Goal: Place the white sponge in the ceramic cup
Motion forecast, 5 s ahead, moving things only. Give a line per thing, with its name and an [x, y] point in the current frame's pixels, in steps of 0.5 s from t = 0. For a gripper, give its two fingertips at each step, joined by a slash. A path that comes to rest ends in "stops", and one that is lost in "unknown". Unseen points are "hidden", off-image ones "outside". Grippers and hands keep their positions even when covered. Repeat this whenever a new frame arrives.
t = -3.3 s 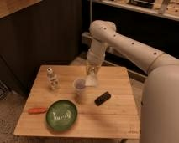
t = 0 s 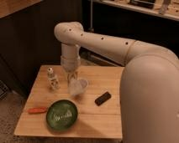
white sponge: [76, 88] [76, 85] [78, 83] [80, 77] [80, 75] [80, 75] [79, 75] [79, 76] [78, 76] stops
robot's right gripper: [73, 83]/[69, 85] [75, 80]/[71, 81] [74, 77]/[70, 78] [77, 70]/[73, 71] [80, 65]/[77, 66] [77, 64]/[74, 65] [76, 66]/[73, 67] [73, 68]/[70, 69] [69, 71]/[65, 73] [69, 72]/[65, 74] [69, 73]/[66, 75]

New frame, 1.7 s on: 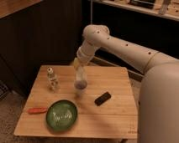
white sponge: [81, 75] [80, 75] [80, 75] [79, 76] [78, 76] [78, 76] [77, 76] [76, 77] [76, 77] stops
robot's right gripper: [78, 68]/[75, 69] [80, 64]/[77, 65] [77, 64]/[74, 65] [73, 66]/[69, 68] [72, 69]/[69, 71] [70, 72]/[66, 74] [69, 72]/[66, 74] [69, 73]/[65, 75] [68, 74]/[65, 76] [69, 72]/[65, 74] [70, 71]/[67, 73]

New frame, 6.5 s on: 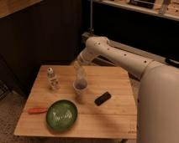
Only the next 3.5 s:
white sponge: [81, 74] [80, 75] [79, 76] [79, 77] [79, 78] [79, 78] [79, 79] [79, 80]
robot's right gripper: [77, 67]/[74, 69] [75, 69]/[73, 71] [75, 69]/[72, 71] [74, 70]/[72, 72] [74, 71]/[72, 73] [74, 71]/[71, 74] [76, 71]/[69, 76] [76, 71]/[69, 77]

